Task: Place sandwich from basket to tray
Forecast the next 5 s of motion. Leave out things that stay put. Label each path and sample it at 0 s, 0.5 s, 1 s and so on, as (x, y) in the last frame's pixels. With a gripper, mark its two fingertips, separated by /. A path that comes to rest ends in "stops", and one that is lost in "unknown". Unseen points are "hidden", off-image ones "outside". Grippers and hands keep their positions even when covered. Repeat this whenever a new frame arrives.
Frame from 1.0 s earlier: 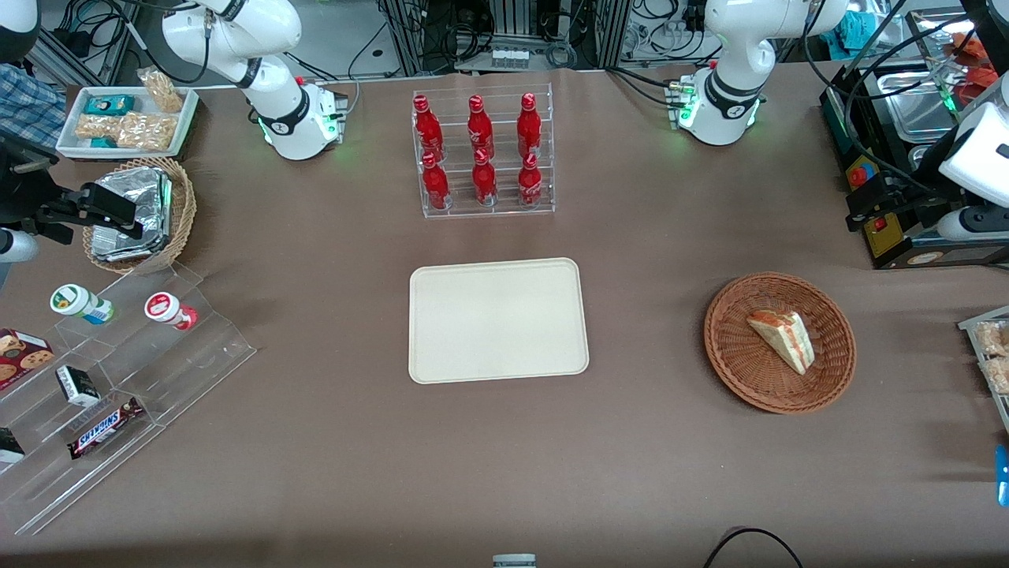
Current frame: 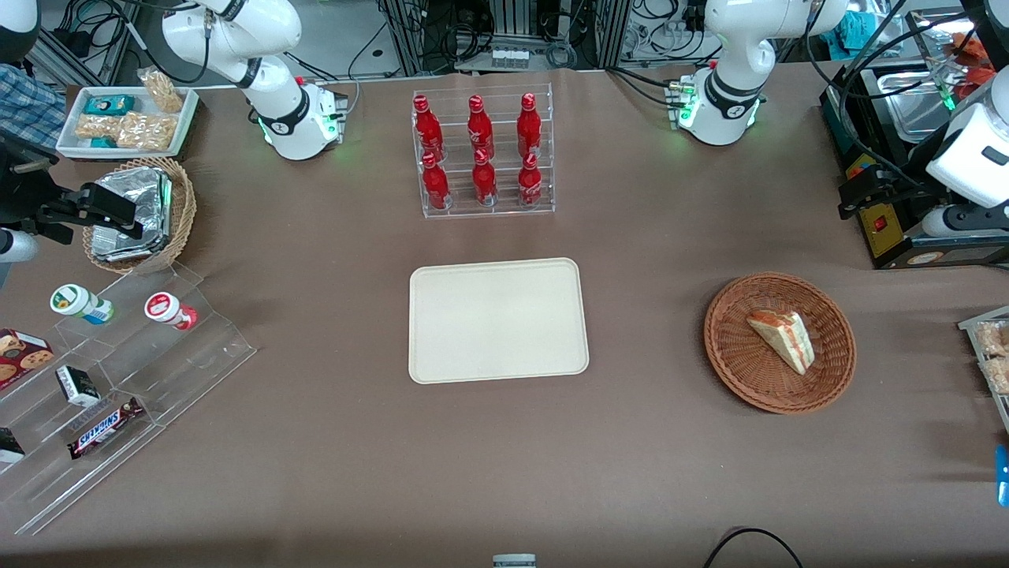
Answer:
triangular sandwich: (785, 339) (785, 339) (785, 339) (785, 339) (785, 339) (784, 337) (766, 329) (679, 326) (556, 322) (501, 322) (495, 323)
gripper: (843, 214)/(909, 210) (831, 222)/(894, 218) (790, 284)/(840, 280) (782, 316)/(823, 302) (786, 342)/(811, 311) (775, 340)/(789, 320) (775, 315)/(781, 310) (674, 307)/(681, 305) (540, 294)/(547, 293) (491, 300)/(497, 299) (482, 311)/(500, 307)

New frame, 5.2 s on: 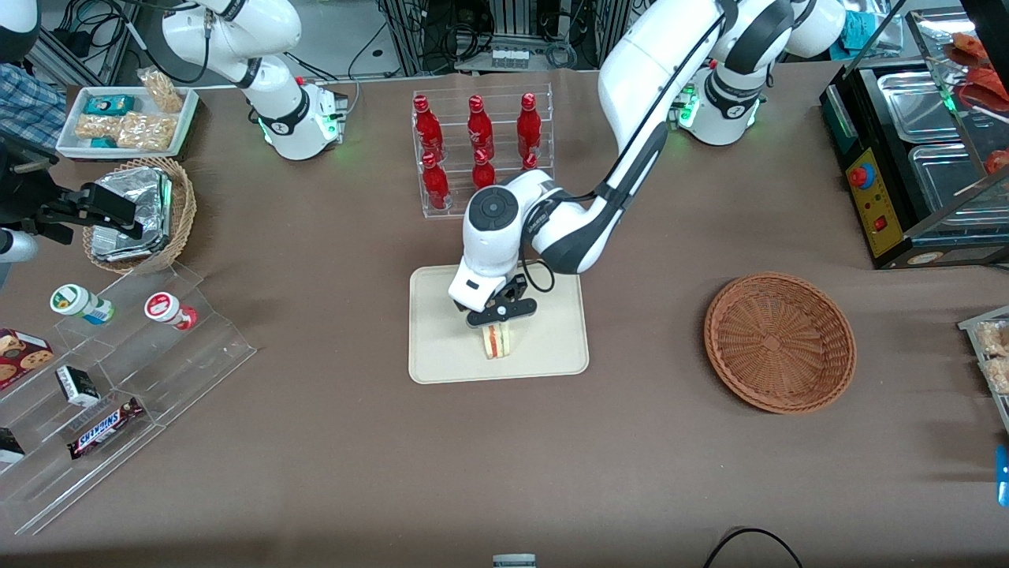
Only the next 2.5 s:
gripper: (475, 312)/(502, 305) (537, 302)/(583, 288) (640, 299)/(689, 291) (711, 261)/(767, 258) (773, 235)/(833, 239) (846, 228)/(912, 228)

